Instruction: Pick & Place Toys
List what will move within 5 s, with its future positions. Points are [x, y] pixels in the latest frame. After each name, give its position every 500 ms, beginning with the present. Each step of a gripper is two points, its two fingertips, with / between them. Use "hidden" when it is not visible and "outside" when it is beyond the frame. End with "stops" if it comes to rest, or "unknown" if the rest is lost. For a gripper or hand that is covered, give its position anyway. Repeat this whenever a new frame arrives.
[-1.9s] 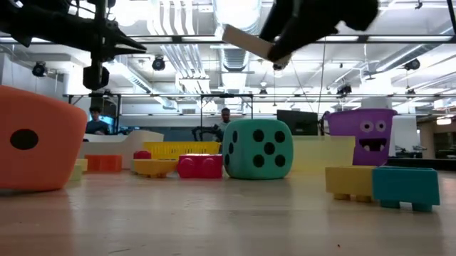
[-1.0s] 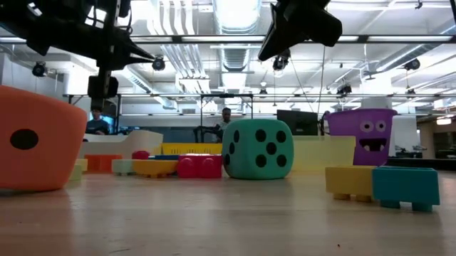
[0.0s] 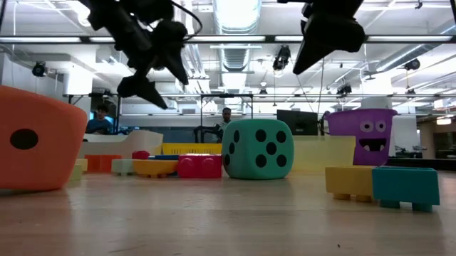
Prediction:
robot's left gripper: [166, 110]/[186, 87] [171, 137]/[196, 128] [173, 145]/[199, 143] [176, 153]/[203, 152] [173, 161]/[200, 160] [174, 160]/[201, 158] [170, 159]/[195, 159] [178, 149]/[202, 148] [179, 152]/[204, 153] [178, 163]/[203, 166] [177, 172]/[197, 172]
robot's right gripper: [297, 72]/[297, 72] [309, 73]/[309, 73] [309, 72]/[309, 72] [309, 73]/[309, 73] [310, 74]/[310, 73] [310, 74]/[310, 74] [310, 74]/[310, 74] [310, 75]/[310, 75] stops

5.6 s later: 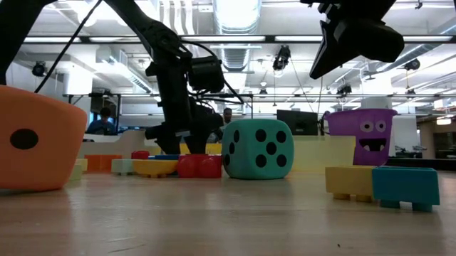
wooden block: hidden hidden [192, 135] [195, 114] [193, 120] [190, 134] [191, 137] [190, 140] [189, 144] hidden hidden
robot's left gripper: [179, 170]/[197, 170] [180, 162]/[197, 161] [184, 136]/[201, 131] [181, 122]/[193, 118] [185, 122]/[195, 121] [182, 135]/[190, 140] [185, 137]/[190, 141] [183, 139]/[186, 142] [177, 147]/[180, 150] [181, 149]/[183, 150] [181, 150]/[181, 149]

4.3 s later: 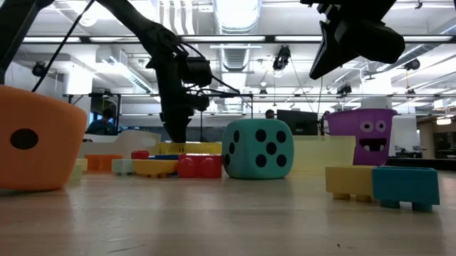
robot's left gripper: [179, 149]/[181, 150] [180, 150]/[181, 149] [175, 156]/[177, 156] [176, 162]/[179, 162] [176, 162]/[181, 162] [175, 162]/[181, 162] [175, 160]/[181, 160] [175, 160]/[182, 159] [175, 160]/[182, 159] [175, 158]/[182, 157] [173, 133]/[178, 127]

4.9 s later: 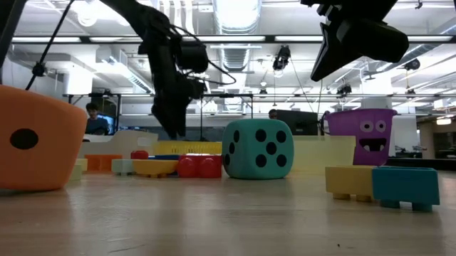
robot's left gripper: [173, 138]/[181, 134] [161, 108]/[155, 96] [123, 96]/[121, 89] [93, 85]/[91, 75] [35, 49]/[2, 27] [18, 38]/outside [21, 64]/outside [21, 2]/outside [17, 14]/outside [55, 52]/outside [49, 56]/outside
robot's right gripper: [314, 79]/[314, 79] [307, 73]/[307, 73] [283, 65]/[283, 65] [276, 60]/[276, 60] stops

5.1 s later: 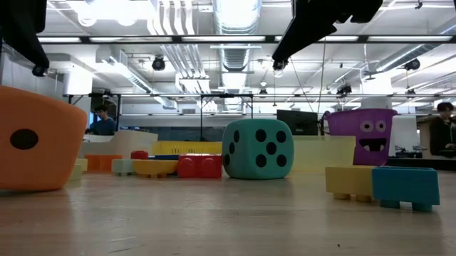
orange foam die: [30, 139] [30, 139] [32, 140] [32, 140] [32, 137] [34, 137] [38, 136] [43, 135] [47, 133] [68, 95] [123, 90]
robot's left gripper: [49, 61]/outside [50, 68]/outside [68, 102]/outside [68, 122]/outside [61, 124]/outside [44, 121]/outside [40, 117]/outside [41, 113]/outside [61, 105]/[31, 105] [90, 63]/[80, 58] [124, 75]/[128, 75]

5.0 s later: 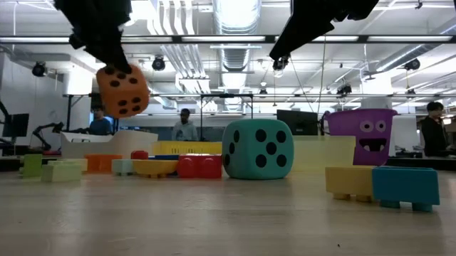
orange foam die: [123, 90] [113, 108] [107, 125] [102, 130] [94, 137] [92, 141] [91, 144] [90, 147] stops
robot's left gripper: [124, 75]/[128, 75] [117, 94]/[121, 96] [114, 114]/[118, 118] [112, 121]/[113, 126] [104, 125]/[103, 128] [97, 131]/[94, 134] [94, 134]/[92, 137] [96, 132]/[90, 139] [92, 132]/[86, 140] [90, 127]/[80, 140] [100, 113]/[91, 126]

